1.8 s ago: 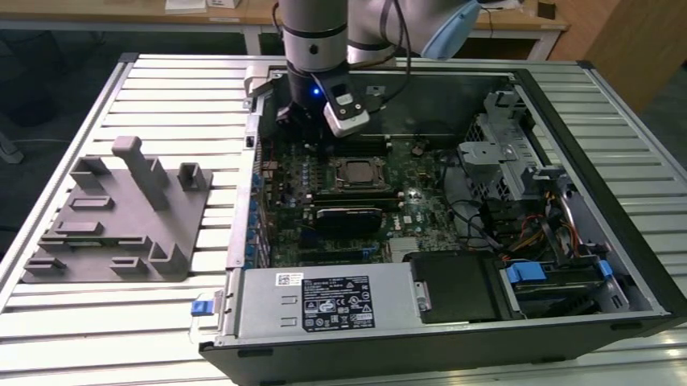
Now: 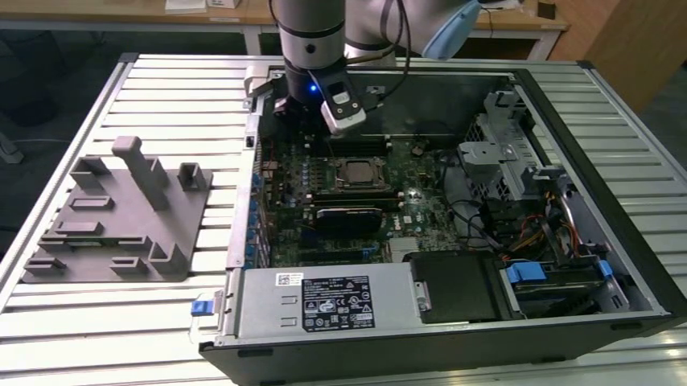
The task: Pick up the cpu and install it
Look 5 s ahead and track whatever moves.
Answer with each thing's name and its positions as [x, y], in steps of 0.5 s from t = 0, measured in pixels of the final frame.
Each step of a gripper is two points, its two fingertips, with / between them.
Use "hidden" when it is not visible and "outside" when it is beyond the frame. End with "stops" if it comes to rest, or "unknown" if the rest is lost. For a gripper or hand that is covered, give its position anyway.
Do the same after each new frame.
metal CPU socket lever: [327, 147] [327, 147] [327, 147] [328, 147] [331, 145] [337, 146] [346, 147] [354, 149] stops
gripper: [320, 148]/[320, 148] [318, 145]/[318, 145] [317, 142]/[317, 142] [318, 142]/[317, 142] [321, 142]/[320, 142] [327, 142]/[326, 142] [333, 142]/[333, 142] [335, 142]/[335, 142] [340, 142]/[339, 142] [347, 143]/[346, 143] [352, 144]/[351, 144]

